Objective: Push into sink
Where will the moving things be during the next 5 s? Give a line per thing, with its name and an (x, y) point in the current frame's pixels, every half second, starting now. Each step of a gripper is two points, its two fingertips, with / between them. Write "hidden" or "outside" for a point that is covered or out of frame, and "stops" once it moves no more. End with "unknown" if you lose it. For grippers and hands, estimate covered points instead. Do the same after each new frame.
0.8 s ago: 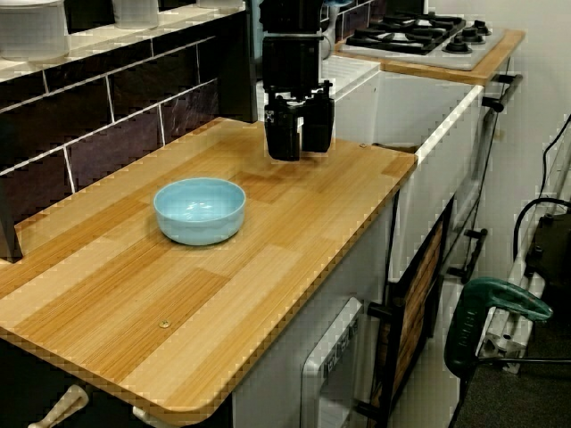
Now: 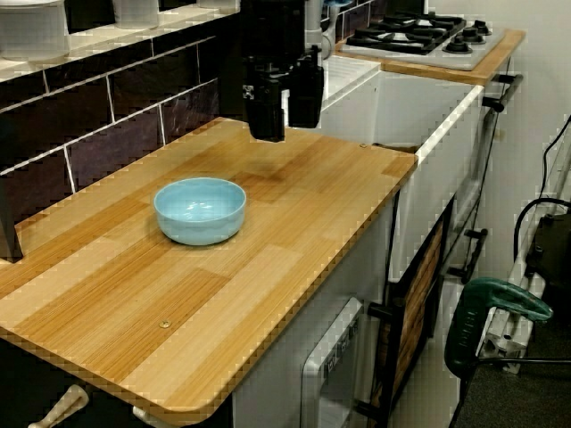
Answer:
light blue bowl: (200, 210) (200, 210) (200, 210) (197, 210) (191, 209) (186, 208) (193, 197) hidden hidden hidden hidden
black robot gripper: (269, 139)/(303, 126) (217, 163)/(255, 144) (165, 187)/(207, 161) (149, 201)/(190, 175) (155, 208)/(195, 185) (162, 215)/(200, 195) (177, 209)/(212, 193) (213, 192)/(247, 180) (255, 181)/(287, 172) (298, 170)/(328, 163) (340, 160)/(369, 154)

